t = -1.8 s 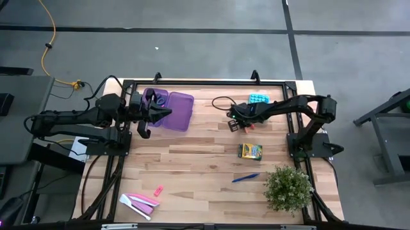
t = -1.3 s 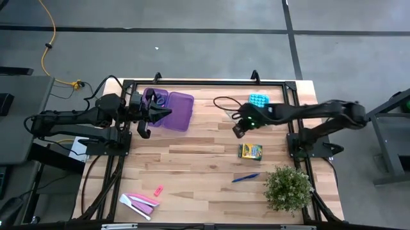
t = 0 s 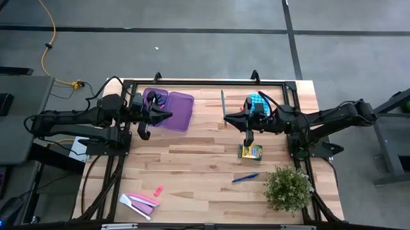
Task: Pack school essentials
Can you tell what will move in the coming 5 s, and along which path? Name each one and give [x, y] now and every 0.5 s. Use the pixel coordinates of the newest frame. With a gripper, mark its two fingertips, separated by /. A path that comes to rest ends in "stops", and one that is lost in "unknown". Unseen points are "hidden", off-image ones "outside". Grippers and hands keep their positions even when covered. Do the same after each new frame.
green pencil: [224, 109] [211, 114] [206, 115] [202, 117] [203, 117] [203, 118] [197, 118] [178, 113] [170, 105] [156, 92] [151, 102]
robot's left gripper: [172, 115]/[172, 115] [184, 113]/[184, 116] [201, 111]/[200, 119] [206, 115]/[205, 121] [205, 116]/[205, 117] [205, 117]/[205, 117] [200, 118]/[200, 118] [175, 112]/[175, 112] [172, 107]/[172, 107] [151, 93]/[152, 93] [153, 96]/[154, 96]
robot's right gripper: [224, 118]/[224, 118] [212, 123]/[212, 123] [207, 125]/[207, 125] [205, 125]/[205, 125] [205, 125]/[205, 125] [205, 126]/[205, 124] [211, 124]/[212, 114] [224, 117]/[225, 106] [225, 116]/[226, 105] [224, 116]/[226, 106] [226, 109]/[226, 108]

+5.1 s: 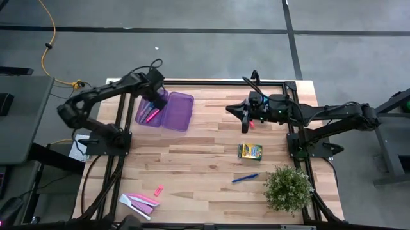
robot's left gripper: [153, 98]/[153, 98] [156, 104]/[156, 105] [155, 104]/[156, 105] [157, 100]/[161, 104] [169, 77]/[171, 81] [163, 98]/[163, 103] [163, 100]/[163, 103] [170, 111]/[170, 111] stops
robot's right gripper: [226, 109]/[226, 108] [226, 110]/[226, 110] [226, 110]/[226, 110] [226, 110]/[226, 110] [226, 110]/[226, 110] [226, 110]/[226, 110] [226, 110]/[226, 110] [225, 110]/[225, 110] [225, 110]/[226, 106] [230, 145]/[230, 135] [243, 181]/[242, 171]

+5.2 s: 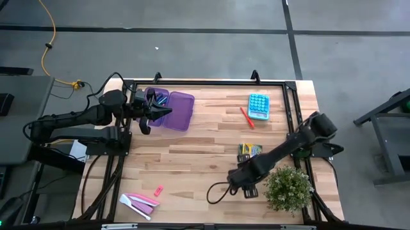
blue pen: hidden hidden hidden hidden hidden [214, 118] [212, 110] [208, 113] [203, 115] [202, 115] [202, 120]
robot's left gripper: [172, 110]/[172, 110] [172, 110]/[172, 110] [172, 110]/[172, 110] [172, 110]/[172, 110] [172, 110]/[172, 110] [174, 111]/[174, 111] [177, 112]/[177, 112] [181, 108]/[181, 108] [198, 113]/[197, 119] [203, 118]/[202, 125] [204, 125]/[200, 132]
robot's right gripper: [244, 184]/[242, 174] [244, 183]/[243, 174] [246, 181]/[245, 175] [245, 178]/[245, 177] [229, 165]/[229, 164] [213, 119]/[213, 119] [212, 111]/[212, 111] [206, 116]/[206, 116] [202, 114]/[202, 114] [202, 117]/[202, 117] [202, 120]/[202, 120]

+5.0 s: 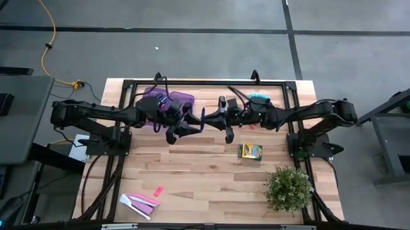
blue pen: [202, 120] [202, 122] [201, 123] [200, 125] [197, 122] [184, 111] [172, 100] [162, 92] [159, 96] [157, 99] [155, 102]
robot's left gripper: [204, 125]/[200, 132] [203, 128]/[200, 134] [202, 129]/[201, 132] [202, 131]/[201, 131] [197, 124]/[197, 125] [172, 101]/[173, 102] [169, 102]/[169, 103] [158, 95]/[158, 96] [152, 109]/[153, 109] [152, 114]/[152, 114] [152, 114]/[153, 115]
robot's right gripper: [202, 120]/[202, 120] [200, 122]/[200, 122] [199, 123]/[199, 123] [199, 124]/[199, 123] [206, 123]/[205, 116] [223, 110]/[224, 102] stops

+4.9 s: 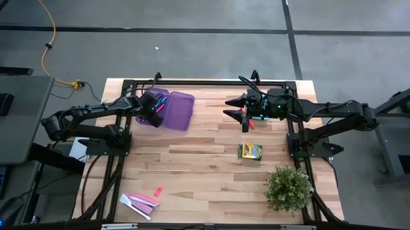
robot's left gripper: [152, 114]/[153, 115] [152, 110]/[156, 114] [165, 85]/[169, 89] [165, 101]/[164, 109] [169, 107]/[167, 116] [167, 112]/[167, 112] stops
robot's right gripper: [223, 111]/[225, 103] [223, 111]/[225, 103] [223, 111]/[225, 103] [223, 110]/[225, 103] [223, 110]/[225, 102] [223, 110]/[225, 103] [230, 96]/[235, 92] [237, 108]/[242, 104] [239, 110]/[244, 107] [239, 111]/[244, 108] [240, 113]/[245, 110]

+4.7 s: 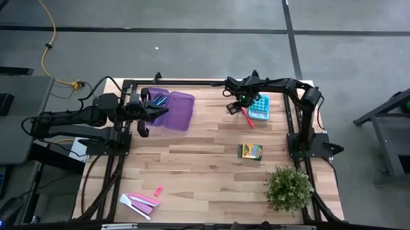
red marker: [247, 118] [243, 116] [240, 115] [236, 114] [225, 118] [214, 122] [204, 126] [200, 125] [197, 125] [186, 121] [171, 116]
robot's left gripper: [168, 110]/[168, 110] [168, 110]/[168, 110] [168, 110]/[168, 110] [168, 110]/[168, 110] [168, 110]/[168, 110] [170, 111]/[170, 112] [190, 116]/[189, 124] [198, 122]/[196, 130] [197, 124]/[197, 124] [194, 122]/[194, 122] [166, 111]/[166, 112]
robot's right gripper: [239, 111]/[244, 108] [240, 113]/[245, 110] [241, 113]/[241, 113] [227, 108]/[227, 108] [220, 119]/[220, 119] [220, 117]/[220, 117] [204, 119]/[204, 119] [194, 117]/[194, 117] [194, 118]/[194, 118] [195, 120]/[195, 118] [212, 113]/[212, 105]

